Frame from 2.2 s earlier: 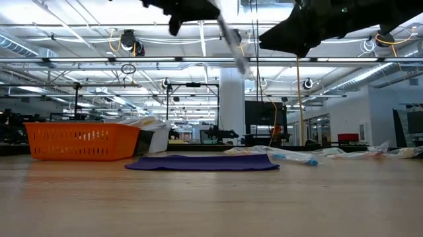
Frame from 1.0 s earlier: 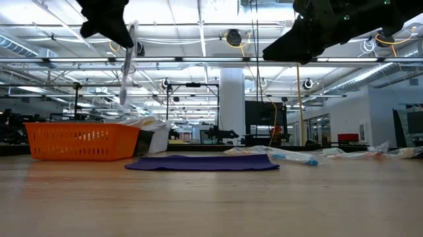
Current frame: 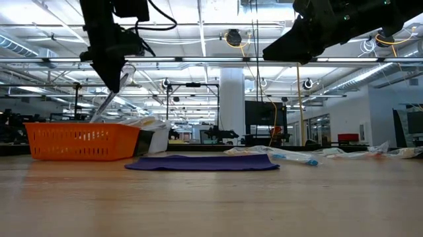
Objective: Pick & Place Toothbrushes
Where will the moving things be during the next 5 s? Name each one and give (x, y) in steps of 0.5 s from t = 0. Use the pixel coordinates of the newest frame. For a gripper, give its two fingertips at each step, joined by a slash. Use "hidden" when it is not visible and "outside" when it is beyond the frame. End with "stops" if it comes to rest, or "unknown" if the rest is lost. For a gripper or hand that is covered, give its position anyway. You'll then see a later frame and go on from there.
wrapped green toothbrush: (311, 152) (311, 152) (311, 152) (311, 152) (311, 152) (311, 152) (311, 152) (301, 151) (287, 141) (289, 147) (291, 151)
wrapped dark toothbrush: (360, 151) (360, 151) (360, 151) (360, 151) (360, 151) (360, 151) (358, 151) (357, 151) (343, 141) (342, 147) (344, 150)
wrapped orange toothbrush: (374, 154) (374, 154) (374, 154) (374, 154) (374, 154) (374, 154) (374, 154) (374, 154) (359, 146) (353, 151) (352, 153)
robot's left gripper: (115, 92)/(116, 92) (117, 96)/(123, 97) (127, 93)/(136, 94) (177, 64)/(185, 57) (192, 65)/(199, 57) (213, 85)/(222, 78) (222, 75)/(231, 66) (223, 75)/(231, 66) (222, 75)/(231, 66) (224, 73)/(233, 64) (225, 72)/(234, 62)
robot's right gripper: (265, 53)/(265, 57) (265, 53)/(265, 57) (266, 57)/(266, 61) (280, 92)/(282, 94) (316, 128)/(318, 126) (334, 137)/(334, 135) (340, 151)/(339, 149) (341, 154)/(341, 154) (320, 134)/(320, 134) (310, 99)/(310, 99) (308, 123)/(309, 123)

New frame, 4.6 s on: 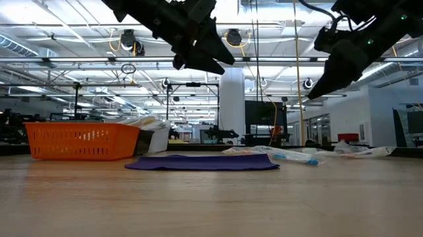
wrapped green toothbrush: (291, 151) (291, 151) (291, 150) (291, 149) (289, 139) (277, 90) (266, 41) (259, 13) (259, 16) (242, 24) (189, 51)
robot's left gripper: (224, 72)/(233, 63) (225, 72)/(234, 62) (225, 72)/(234, 62) (225, 72)/(234, 62) (226, 70)/(235, 60) (241, 37)/(251, 22) (243, 16)/outside (243, 12)/outside (248, 2)/outside (248, 5)/(249, 4) (184, 36)/(184, 36)
robot's right gripper: (310, 96)/(310, 96) (308, 131)/(309, 130) (304, 146)/(305, 143) (307, 154)/(307, 152) (301, 142)/(301, 142) (275, 65)/(275, 65) (275, 32)/(275, 32) (275, 29)/(275, 29) (274, 33)/(274, 34) (274, 37)/(274, 40) (276, 46)/(277, 51)

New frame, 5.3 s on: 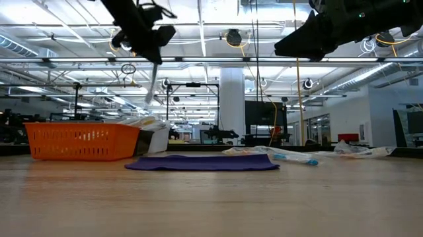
wrapped green toothbrush: (155, 72) (141, 88) (137, 100) (136, 118) (135, 122) stops
robot's left gripper: (162, 61)/(162, 61) (144, 84)/(145, 84) (143, 100)/(143, 100) (140, 102)/(145, 102) (145, 100)/(154, 100) (185, 81)/(190, 76) (200, 73)/(204, 67) (205, 78)/(210, 72) stops
robot's right gripper: (276, 47)/(277, 52) (277, 48)/(277, 52) (277, 48)/(277, 52) (277, 48)/(277, 52) (280, 58)/(280, 61) (315, 113)/(314, 112) (349, 137)/(347, 135) (349, 147)/(348, 145) (337, 147)/(336, 145) (339, 151)/(338, 149) (337, 154)/(337, 154)

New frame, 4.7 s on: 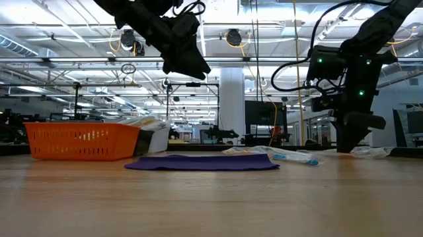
wrapped dark toothbrush: (345, 151) (344, 150) (344, 150) (344, 151) (345, 151) (336, 135) (281, 69) (260, 28) (255, 24) (256, 25) (223, 36)
robot's left gripper: (205, 78)/(210, 73) (205, 78)/(210, 73) (205, 78)/(210, 72) (205, 78)/(210, 72) (205, 78)/(210, 73) (206, 77)/(211, 71) (221, 55)/(226, 47) (235, 19)/(239, 8) (255, 21)/(260, 10) (257, 16)/(257, 15) (244, 27)/(245, 27)
robot's right gripper: (341, 154)/(340, 152) (327, 144)/(327, 144) (329, 140)/(327, 139) (323, 146)/(319, 139) (325, 155)/(323, 152) (308, 132)/(308, 131) (262, 44)/(262, 44) outside outside outside outside

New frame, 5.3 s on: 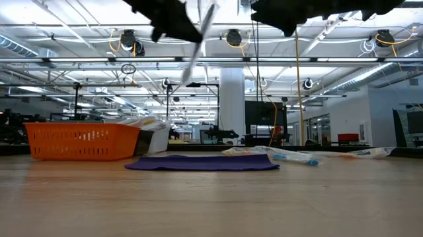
wrapped dark toothbrush: (200, 43) (157, 70) (129, 96) (126, 113) (128, 118) (135, 122) stops
wrapped orange toothbrush: (348, 154) (348, 154) (348, 154) (348, 154) (348, 154) (348, 154) (348, 154) (348, 154) (346, 154) (339, 150) (301, 98)
robot's left gripper: (206, 40)/(206, 40) (147, 73)/(147, 73) (132, 95)/(132, 95) (125, 118)/(125, 118) (125, 119)/(128, 120) (129, 107)/(137, 108) (163, 78)/(169, 74) (167, 73)/(173, 68) (168, 72)/(174, 67) (168, 72)/(174, 67) (171, 67)/(177, 62)
robot's right gripper: (252, 6)/(252, 15) (254, 15)/(253, 23) (254, 15)/(253, 23) (254, 15)/(253, 23) (255, 18)/(254, 26) (268, 58)/(267, 66) (304, 120)/(303, 121) (327, 140)/(324, 138) (337, 159)/(332, 155) (334, 159)/(333, 158) (286, 101)/(286, 101)

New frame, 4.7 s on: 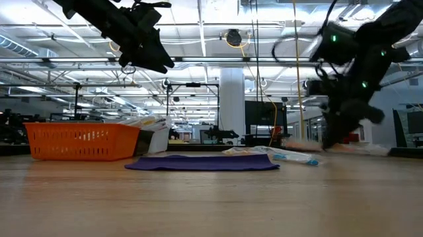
wrapped orange toothbrush: (336, 147) (278, 66) (268, 32) (259, 7) (248, 13) (244, 13) (226, 20) (184, 43) (142, 75) (108, 103) (105, 115)
robot's left gripper: (168, 72)/(174, 67) (178, 56)/(184, 48) (219, 15)/(223, 3) (235, 20)/(240, 8) (242, 15)/(247, 1) (248, 15)/(250, 10) (245, 16)/(245, 16) (176, 54)/(176, 54) (120, 96)/(120, 96) (107, 111)/(108, 111) (99, 128)/(100, 129)
robot's right gripper: (325, 149)/(325, 148) (268, 61)/(268, 61) outside outside outside outside outside/(238, 1) (249, 22)/(248, 27) (252, 42)/(251, 46) (260, 61)/(259, 65) (268, 75)/(267, 79)

